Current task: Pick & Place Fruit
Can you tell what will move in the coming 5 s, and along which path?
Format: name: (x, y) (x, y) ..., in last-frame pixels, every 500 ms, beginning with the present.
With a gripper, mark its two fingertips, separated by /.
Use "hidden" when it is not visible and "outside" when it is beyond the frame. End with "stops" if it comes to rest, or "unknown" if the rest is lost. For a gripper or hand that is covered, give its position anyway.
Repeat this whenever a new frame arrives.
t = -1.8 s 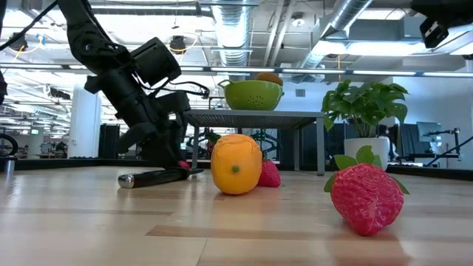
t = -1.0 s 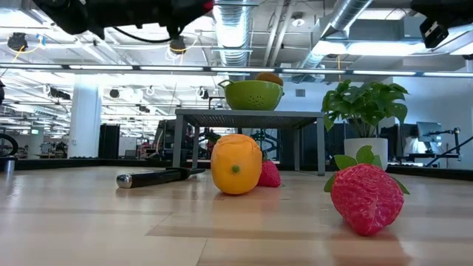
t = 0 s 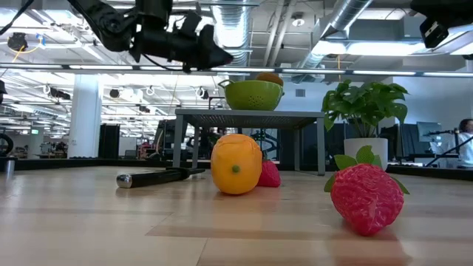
robot's left gripper: (228, 61)/(232, 58) (231, 71)/(235, 68) (231, 71)/(237, 66) (245, 28)/(246, 19) (239, 20)/(232, 7) (234, 70)/(225, 63) (279, 109)/(280, 111) (248, 156)/(246, 161) (244, 159)/(243, 164) (256, 176)/(254, 181) (258, 175)/(255, 179)

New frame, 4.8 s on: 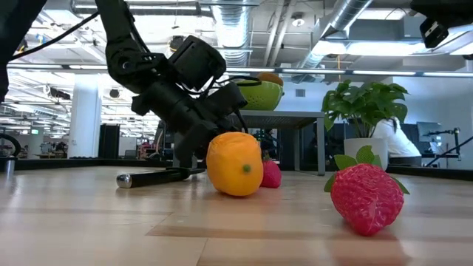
orange papaya: (235, 164) (235, 164) (235, 164) (235, 164) (235, 164) (235, 164) (235, 164) (235, 164) (235, 164) (238, 164) (248, 165)
robot's left gripper: (258, 175)/(255, 179) (257, 176)/(256, 177) (260, 139)/(259, 139) (253, 19)/(254, 17) (245, 27)/(245, 26) (251, 18)/(250, 17) (246, 44)/(242, 40) (249, 81)/(241, 79) (268, 121)/(265, 123) (262, 141)/(260, 144) (255, 159)/(250, 165)

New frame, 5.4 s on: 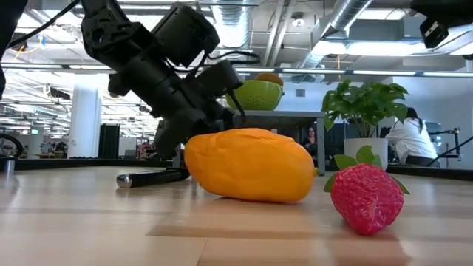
orange papaya: (250, 166) (253, 166) (257, 166) (270, 163) (284, 161) (293, 159) stops
red strawberry: hidden hidden hidden hidden hidden hidden hidden hidden hidden (296, 111) (295, 53)
robot's left gripper: (254, 162)/(250, 170) (266, 172)/(264, 182) (271, 171)/(267, 177) (279, 158)/(276, 162) (293, 179)/(291, 186) (295, 180)/(293, 185) (295, 180)/(293, 185) (294, 180)/(293, 185) (294, 180)/(293, 185) (301, 139)/(301, 139) (304, 51)/(305, 43)

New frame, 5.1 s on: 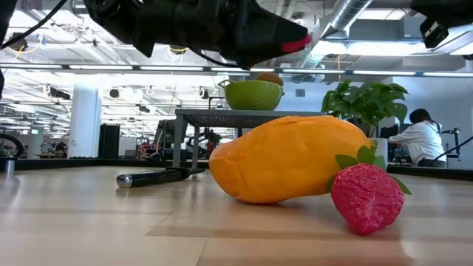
red strawberry: (295, 39) (290, 36) (285, 36) (261, 20) hidden hidden (236, 83) (236, 83) (236, 83) hidden hidden
robot's left gripper: (302, 43)/(303, 34) (296, 39)/(298, 31) (293, 44)/(296, 37) (267, 20)/(272, 15) (240, 44)/(245, 41) (244, 69)/(250, 67) (240, 72)/(249, 70) (251, 36)/(256, 30) (221, 64)/(206, 58) (256, 92)/(251, 94) (262, 140)/(265, 149)

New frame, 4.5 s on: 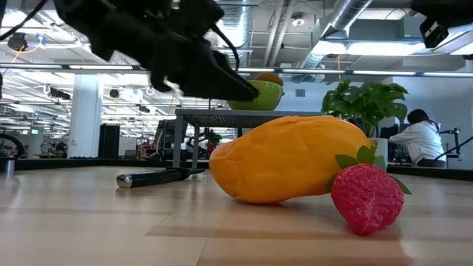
orange-red strawberry: hidden hidden hidden hidden hidden hidden (290, 122) (256, 16) hidden hidden (245, 77)
robot's left gripper: (256, 92)/(251, 94) (262, 140)/(265, 149) (267, 160)/(271, 173) (283, 171)/(289, 181) (283, 176)/(287, 180) (284, 176)/(287, 179) (292, 131)/(295, 131) (262, 18)/(266, 14) (244, 51)/(248, 49) (245, 68)/(250, 67) (243, 68)/(253, 65)

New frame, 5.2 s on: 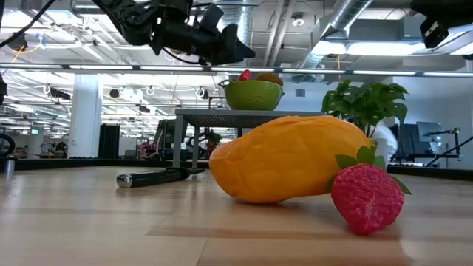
robot's left gripper: (242, 60)/(254, 55) (238, 58)/(247, 57) (234, 66)/(243, 67) (234, 76)/(244, 78) (234, 64)/(245, 66) (264, 48)/(270, 42) (284, 140)/(283, 146) (296, 173)/(294, 182) (309, 172)/(310, 177) (309, 173)/(310, 176) (312, 151)/(313, 153)

